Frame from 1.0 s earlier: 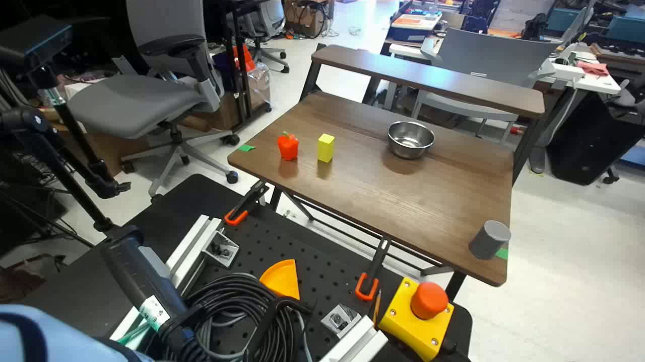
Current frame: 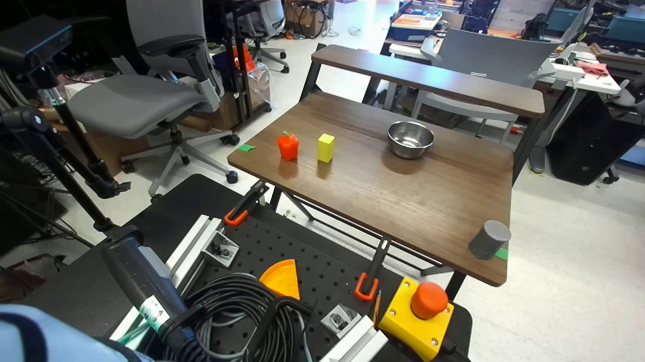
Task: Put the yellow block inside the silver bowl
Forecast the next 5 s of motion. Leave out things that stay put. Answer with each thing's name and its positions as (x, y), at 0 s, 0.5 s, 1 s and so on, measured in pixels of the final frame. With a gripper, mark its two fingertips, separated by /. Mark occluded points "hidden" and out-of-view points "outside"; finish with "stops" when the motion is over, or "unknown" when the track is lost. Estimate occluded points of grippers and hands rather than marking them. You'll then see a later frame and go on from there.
yellow block: (326, 148) (326, 148) (326, 148) (326, 148) (326, 148) (326, 148) (326, 148) (330, 130) (377, 96) (408, 98) (413, 117)
gripper: outside outside (363, 19)/(319, 7) (349, 87)/(314, 79) (342, 118)/(311, 111) (345, 137)/(316, 132) (339, 149)/(317, 145) (335, 137)/(326, 135) (382, 92)/(373, 88) (422, 100)/(414, 95) (421, 121)/(413, 115)

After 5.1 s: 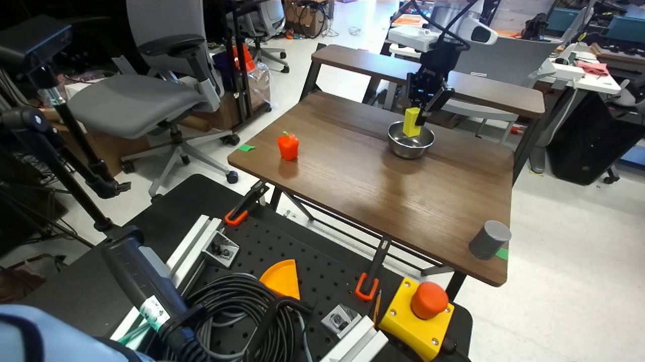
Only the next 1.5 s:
yellow block: (412, 122) (409, 133) (409, 140) (409, 140)
gripper: (419, 126)/(411, 121) (416, 136)/(409, 132) (415, 144)/(409, 140) (417, 134)/(403, 125)

